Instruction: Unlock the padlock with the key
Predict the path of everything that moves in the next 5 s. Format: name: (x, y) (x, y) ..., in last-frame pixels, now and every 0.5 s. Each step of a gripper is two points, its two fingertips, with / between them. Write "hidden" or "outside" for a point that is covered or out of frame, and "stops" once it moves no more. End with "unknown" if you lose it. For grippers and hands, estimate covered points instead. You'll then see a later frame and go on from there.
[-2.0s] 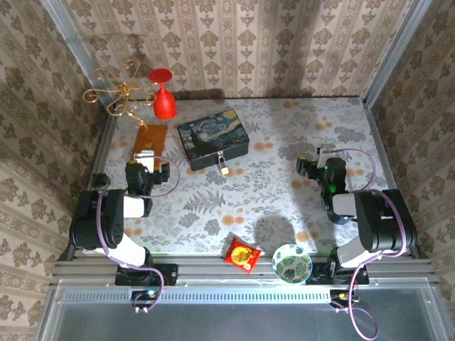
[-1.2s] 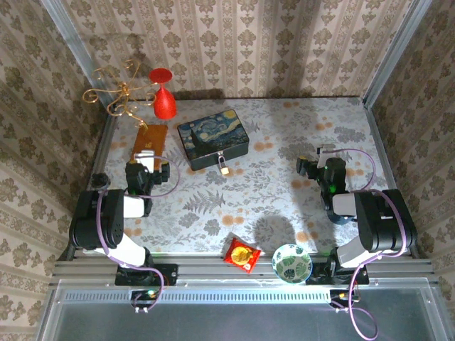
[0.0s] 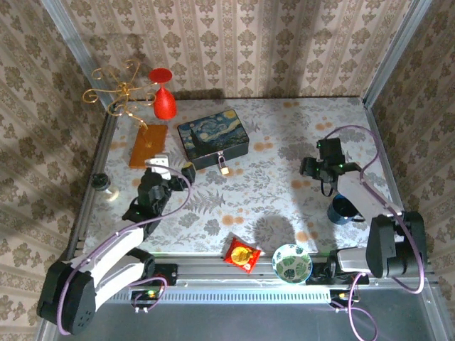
small silver key: hidden hidden hidden hidden hidden hidden hidden (264, 166) (254, 163) stops
robot's left gripper: (163, 163)/(188, 163) (183, 167)/(207, 169) (186, 167)/(210, 169) (187, 166)/(211, 168) (187, 167)/(211, 169) (188, 163)/(212, 165) (193, 156)/(217, 156) (215, 152)/(231, 154) (242, 157)/(252, 162) (246, 157)/(251, 160) (248, 159)/(249, 159)
robot's right gripper: (305, 167)/(320, 170) (298, 172)/(308, 174) (299, 173)/(308, 175) (301, 174)/(308, 175) (302, 174)/(306, 175) (305, 176)/(305, 176) (293, 173)/(293, 173) (260, 161)/(260, 161) (255, 160)/(255, 160) stops

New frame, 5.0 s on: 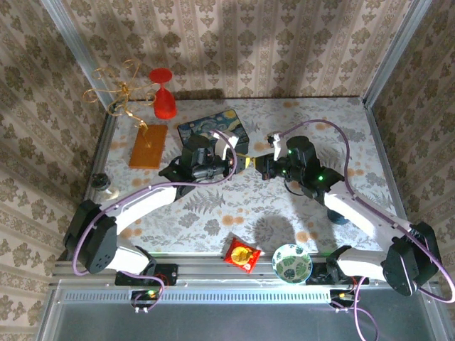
small silver key: (252, 162) (229, 148) (231, 150) (218, 152) (220, 153) (220, 153) (220, 153) (219, 153) (223, 152) (233, 153) (234, 156)
robot's left gripper: (248, 159)/(249, 159) (225, 148)/(226, 148) (226, 148)/(227, 148) (214, 152)/(214, 152) (216, 156)/(217, 156) (217, 155)/(217, 155) (216, 156)/(217, 156) (213, 157)/(216, 155) (194, 150)/(207, 144) (218, 139)/(226, 141) (232, 146)/(235, 150)
robot's right gripper: (254, 160)/(255, 160) (265, 163)/(272, 160) (250, 167)/(259, 160) (229, 164)/(236, 155) (217, 162)/(223, 153) (218, 159)/(221, 155) (219, 158)/(222, 155) (220, 158)/(221, 157) (235, 153)/(235, 153) (236, 161)/(236, 161) (232, 164)/(232, 164)

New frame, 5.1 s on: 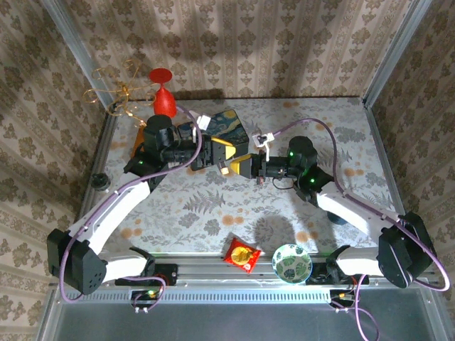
robot's left gripper: (232, 147)/(235, 150) (232, 148)/(234, 151) (233, 153)/(234, 154) (234, 152)/(234, 152) (231, 145)/(231, 145) stops
robot's right gripper: (231, 165)/(231, 165) (231, 164)/(231, 164) (231, 164)/(231, 163) (231, 166)/(233, 163) (241, 163)/(245, 160) (235, 148)/(237, 146) (236, 148)/(238, 147) (236, 149)/(237, 147) (232, 148)/(233, 147) stops

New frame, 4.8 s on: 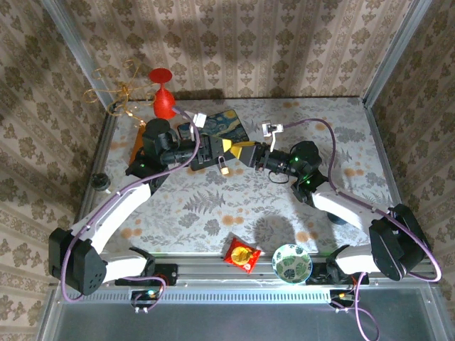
small silver key: (230, 149) (230, 149) (230, 148) (239, 154) (253, 164) (268, 175) (269, 178) (267, 179) (263, 180) (257, 182) (252, 185)
robot's left gripper: (231, 143)/(231, 143) (230, 142)/(230, 142) (227, 140)/(231, 142) (195, 145)/(209, 141) (199, 177)/(219, 172) (211, 176)/(229, 174) (213, 169)/(229, 166) (215, 169)/(228, 167) (216, 168)/(226, 166) (219, 168)/(225, 167) (222, 174)/(228, 171)
robot's right gripper: (232, 149)/(233, 147) (232, 149)/(232, 149) (231, 150)/(231, 150) (244, 151)/(244, 151) (262, 172)/(262, 172) (269, 178)/(270, 178) (271, 181)/(271, 181) (269, 182)/(270, 182) (264, 182)/(264, 183) (261, 183)/(261, 183) (254, 188)/(254, 188)

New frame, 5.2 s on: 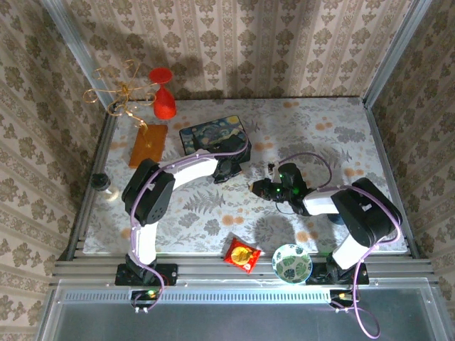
small silver key: (250, 185) (244, 185) (240, 183) (240, 181) (240, 182) (242, 183) (243, 182) (243, 179) (244, 177) stops
robot's left gripper: (226, 175)/(231, 172) (232, 175)/(238, 172) (233, 175)/(239, 171) (234, 175)/(239, 171) (234, 174)/(240, 171) (234, 175)/(239, 171) (234, 174)/(239, 170) (235, 174)/(240, 170) (237, 172)/(242, 168) stops
robot's right gripper: (251, 188)/(251, 188) (247, 188)/(247, 189) (242, 186)/(243, 186) (242, 185)/(242, 185) (243, 183)/(243, 183) (245, 183)/(245, 183) (246, 183)/(246, 183) (246, 181)/(247, 181) (246, 181)/(247, 181) (249, 177)/(249, 177) (249, 176)/(249, 176)

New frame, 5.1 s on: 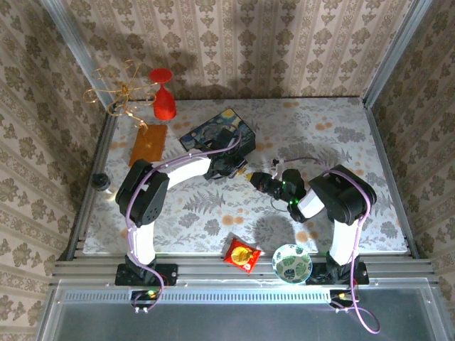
robot's right gripper: (249, 175)/(249, 176) (250, 174)/(250, 174) (252, 179)/(252, 179) (253, 175)/(253, 175) (253, 173)/(253, 173) (254, 171)/(254, 171) (255, 169)/(255, 169) (255, 168)/(255, 168) (254, 168)/(255, 168) stops

